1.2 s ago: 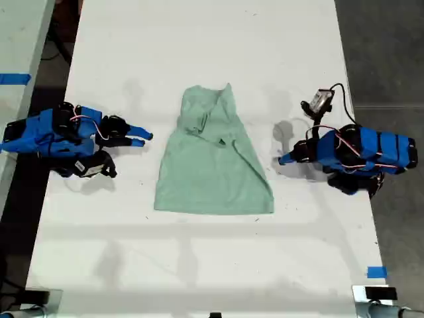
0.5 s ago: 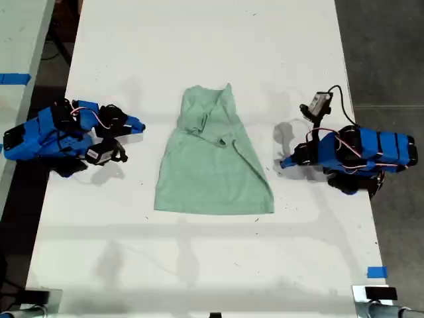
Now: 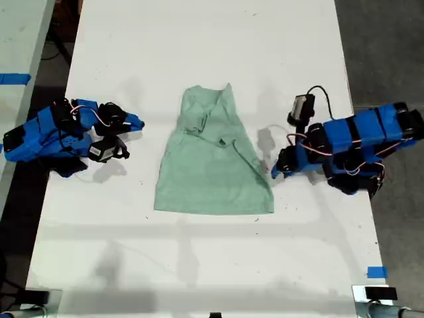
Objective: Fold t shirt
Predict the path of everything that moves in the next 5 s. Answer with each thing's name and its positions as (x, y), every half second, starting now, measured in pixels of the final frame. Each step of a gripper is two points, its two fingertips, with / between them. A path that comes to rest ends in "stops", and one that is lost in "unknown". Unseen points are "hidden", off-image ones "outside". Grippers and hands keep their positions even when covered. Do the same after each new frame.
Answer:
robot's left gripper: (143, 127)/(143, 127) (142, 124)/(143, 124) (143, 126)/(143, 126) (143, 126)/(143, 126) (143, 126)/(143, 126) (143, 126)/(143, 126) (143, 126)/(143, 126) (143, 126)/(144, 126) (144, 128)/(144, 127) (145, 137)/(145, 137) (145, 140)/(145, 140)
robot's right gripper: (284, 175)/(276, 174) (277, 189)/(266, 187) (271, 185)/(263, 184) (273, 181)/(272, 181) (239, 182)/(237, 182) (232, 183)/(213, 186) (288, 170)/(268, 168) (285, 177)/(274, 174) (283, 167)/(275, 166) (283, 167)/(277, 171) (283, 167)/(278, 171)

